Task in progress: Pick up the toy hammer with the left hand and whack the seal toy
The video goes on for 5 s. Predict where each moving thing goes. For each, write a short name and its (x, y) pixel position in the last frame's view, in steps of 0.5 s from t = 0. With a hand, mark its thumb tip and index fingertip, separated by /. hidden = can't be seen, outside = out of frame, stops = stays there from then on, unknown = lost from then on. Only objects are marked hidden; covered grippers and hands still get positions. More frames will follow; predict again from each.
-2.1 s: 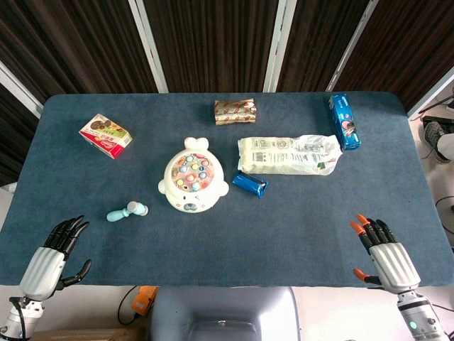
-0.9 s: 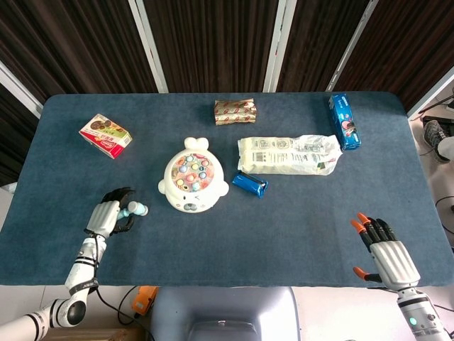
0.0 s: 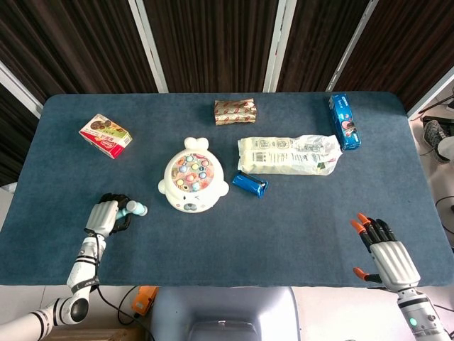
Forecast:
light blue toy hammer: (128, 211) (126, 212) (125, 210) (123, 205) (123, 202) (134, 195) (151, 181) (173, 174) (180, 173) (179, 172) (175, 165)
left robot hand: (130, 215)/(130, 200) (128, 215)/(129, 201) (126, 213)/(128, 200) (124, 209)/(126, 197) (124, 206)/(126, 196) (136, 198)/(135, 187) (153, 186)/(151, 173) (175, 177)/(175, 168) (181, 177)/(181, 168) (180, 176)/(179, 167) (176, 168)/(174, 159)

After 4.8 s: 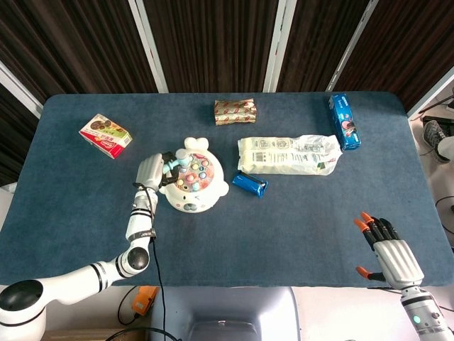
light blue toy hammer: (175, 163) (174, 166) (175, 167) (155, 185) (140, 199) (135, 203) (132, 204) (131, 206) (130, 208) stops
left robot hand: (176, 167)/(175, 158) (175, 170)/(174, 161) (176, 171)/(173, 163) (156, 190)/(156, 180) (141, 204)/(142, 193) (135, 209)/(137, 198) (134, 207)/(135, 197) (133, 209)/(135, 198) (132, 210)/(134, 199) (132, 212)/(137, 194) (131, 212)/(135, 194)
right robot hand: (357, 268)/(355, 220) (358, 268)/(355, 220) (358, 268)/(355, 220) (355, 271)/(351, 223) (353, 274)/(349, 225) stops

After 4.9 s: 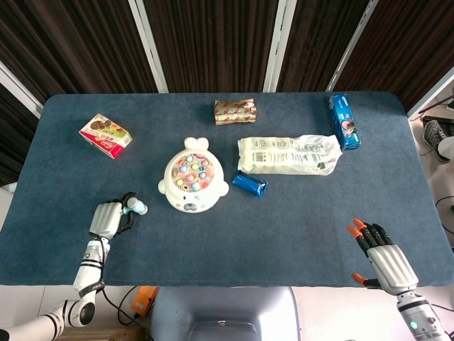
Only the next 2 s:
left robot hand: (131, 212)/(135, 194) (128, 212)/(133, 194) (127, 210)/(131, 191) (108, 232)/(111, 206) (89, 254)/(91, 221)

